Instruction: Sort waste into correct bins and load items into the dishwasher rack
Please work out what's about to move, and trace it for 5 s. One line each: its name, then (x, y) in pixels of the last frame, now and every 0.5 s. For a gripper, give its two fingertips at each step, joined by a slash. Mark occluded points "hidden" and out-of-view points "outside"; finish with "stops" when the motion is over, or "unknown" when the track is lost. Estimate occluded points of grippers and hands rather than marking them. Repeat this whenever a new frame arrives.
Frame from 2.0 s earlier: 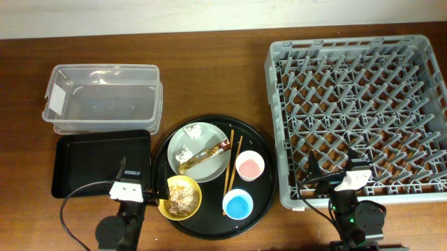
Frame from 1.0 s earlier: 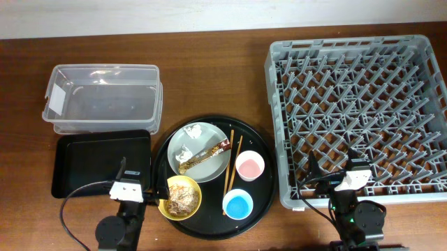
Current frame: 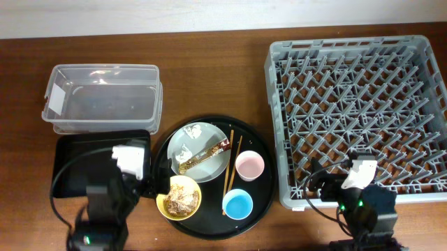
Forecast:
crumpled white tissue: (184, 154) (184, 153) hidden hidden hidden (131, 123) stops
crumpled white tissue: (193, 131) (193, 131) (193, 131) (193, 131) (193, 131) hidden hidden (131, 99) (131, 99) (131, 99) hidden
gold foil wrapper: (205, 156) (205, 156) (205, 156) (205, 156) (205, 156) (205, 156) (205, 156) (205, 156) (200, 149) (183, 135) (122, 109)
robot's left gripper: (134, 157)/(170, 162) (147, 145)/(180, 146) (176, 157)/(195, 160) (183, 147)/(183, 147) (130, 101)/(149, 101) (191, 129)/(207, 133) (182, 113)/(182, 113) (146, 109)/(168, 109) (201, 152)/(216, 166) (187, 116)/(187, 116) (116, 94)/(135, 87)

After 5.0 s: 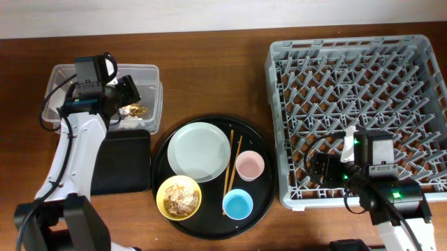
yellow bowl: (179, 198) (179, 198) (176, 194) (172, 189) (158, 156) (134, 151) (128, 142) (127, 140) (138, 141) (167, 142) (195, 143)
food scraps: (181, 199) (181, 199) (178, 196) (173, 191) (159, 158) (129, 159) (124, 162) stops
grey plate: (199, 152) (199, 152) (202, 151) (205, 149) stops
robot's left gripper: (116, 94)/(135, 87) (193, 185)/(209, 185) (191, 191)/(206, 189) (194, 187)/(194, 187) (180, 156)/(180, 156) (141, 145)/(141, 145) (120, 135)/(120, 135) (120, 134)/(120, 134) (124, 135)/(124, 135) (193, 140)/(193, 140) (211, 146)/(218, 149)

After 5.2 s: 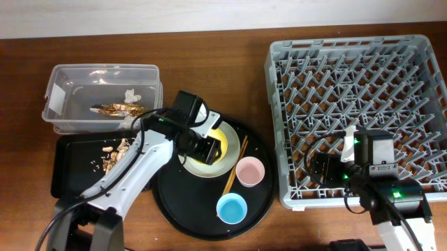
blue cup: (231, 208) (229, 212) (224, 201) (237, 156) (259, 132) (264, 139) (263, 139) (273, 135) (337, 132) (344, 138) (337, 143)
robot's left gripper: (205, 148)/(221, 155) (213, 192)/(228, 202) (215, 212)/(215, 212) (210, 116)/(210, 116) (251, 132)/(251, 132) (257, 138)/(257, 138) (257, 138)/(257, 138) (226, 137)/(231, 137) (166, 134)/(176, 134) (163, 135)/(175, 135) (186, 134)/(199, 137)
robot's right gripper: (313, 161)/(349, 165) (313, 162)/(349, 165) (313, 162)/(349, 166) (301, 142)/(335, 143) (261, 145)/(271, 132) (262, 147)/(265, 135) (263, 146)/(265, 137) (268, 143)/(277, 139) (343, 133)/(363, 136) (334, 131)/(366, 140) (333, 131)/(368, 141)

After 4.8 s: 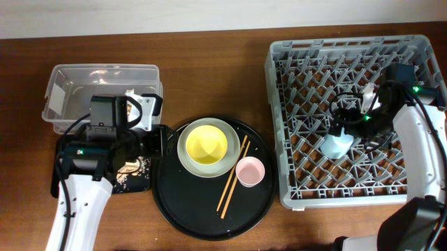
pink cup: (250, 172) (250, 172) (247, 172) (237, 113) (241, 119) (247, 123) (255, 126) (280, 120) (310, 113) (333, 107) (333, 107)
robot's left gripper: (164, 135)/(177, 135) (226, 155)/(237, 161) (238, 168)/(238, 168) (228, 112)/(228, 112) (235, 119)/(235, 119) (234, 120)/(234, 120) (216, 129)/(226, 127) (170, 126)/(184, 126) (169, 129)/(184, 129) (156, 140)/(172, 139) (129, 151)/(152, 145)
robot's right gripper: (331, 132)/(364, 142) (332, 134)/(367, 144) (331, 133)/(366, 144) (286, 130)/(307, 127) (245, 135)/(252, 121) (246, 134)/(249, 122) (254, 136)/(262, 128) (336, 105)/(355, 107) (330, 103)/(358, 109) (319, 94)/(353, 99) (224, 134)/(251, 124)

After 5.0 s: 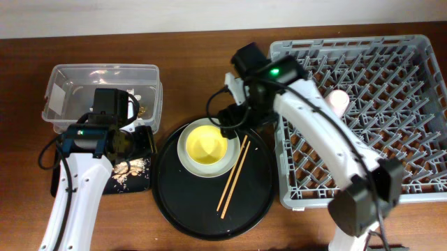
yellow bowl: (207, 144) (207, 144) (208, 149) (254, 75) (349, 47) (360, 54) (356, 60) (349, 67) (336, 72) (323, 77) hidden
robot's left gripper: (129, 151)/(152, 145) (129, 151)/(153, 145) (129, 152)/(153, 145) (129, 151)/(153, 145) (129, 150)/(153, 143) (129, 149)/(153, 143) (129, 149)/(153, 142) (129, 149)/(153, 142) (129, 149)/(153, 142) (128, 150)/(154, 142) (121, 158)/(149, 150)
robot's right gripper: (224, 134)/(251, 124) (224, 149)/(230, 147) (227, 150)/(227, 149) (282, 62)/(283, 62) (382, 43)/(382, 43) (367, 61)/(367, 61) (360, 66)/(360, 66) (354, 73)/(355, 73) (328, 81)/(350, 78) (309, 74)/(350, 78) (231, 139)/(263, 135)

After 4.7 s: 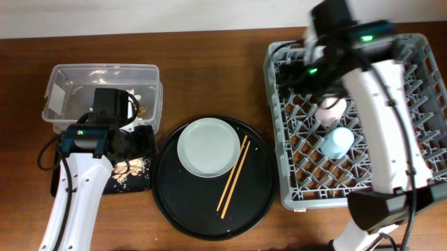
grey plate: (208, 148) (208, 148) (208, 148) (206, 148) (201, 150) (202, 156) (230, 135) (260, 111) (291, 87) stops
robot's right gripper: (278, 93)/(316, 93) (225, 155)/(252, 153) (226, 166)/(243, 166) (221, 165)/(230, 166) (223, 165)/(230, 166) (229, 163)/(229, 163) (326, 69)/(327, 69) (321, 79)/(321, 79) (277, 100)/(310, 93) (240, 158)/(267, 156) (233, 183)/(256, 180)

